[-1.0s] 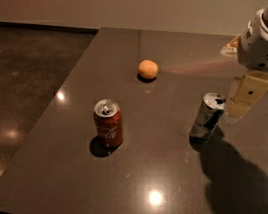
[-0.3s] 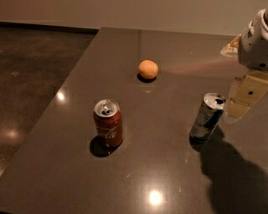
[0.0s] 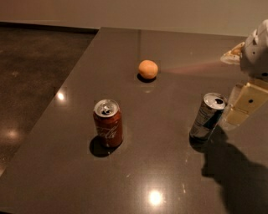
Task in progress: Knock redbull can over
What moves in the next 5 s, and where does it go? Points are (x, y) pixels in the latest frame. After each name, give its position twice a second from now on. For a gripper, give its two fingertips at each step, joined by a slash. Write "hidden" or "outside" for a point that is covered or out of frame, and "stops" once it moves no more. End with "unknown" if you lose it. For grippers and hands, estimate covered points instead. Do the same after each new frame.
blue and silver Red Bull can: (208, 117) (208, 117) (208, 117) (208, 117) (207, 117) (207, 114) (209, 107) (206, 107) (207, 108) (208, 110) (209, 113)
robot gripper: (224, 127)/(222, 59) (221, 135)/(222, 69) (215, 138)/(219, 75) (206, 135)/(210, 83) (199, 124)/(202, 91) (196, 113)/(199, 92) (195, 103)/(198, 84) (189, 106)/(191, 86) (189, 110)/(191, 90) (191, 113)/(191, 93) (190, 118)/(191, 98)

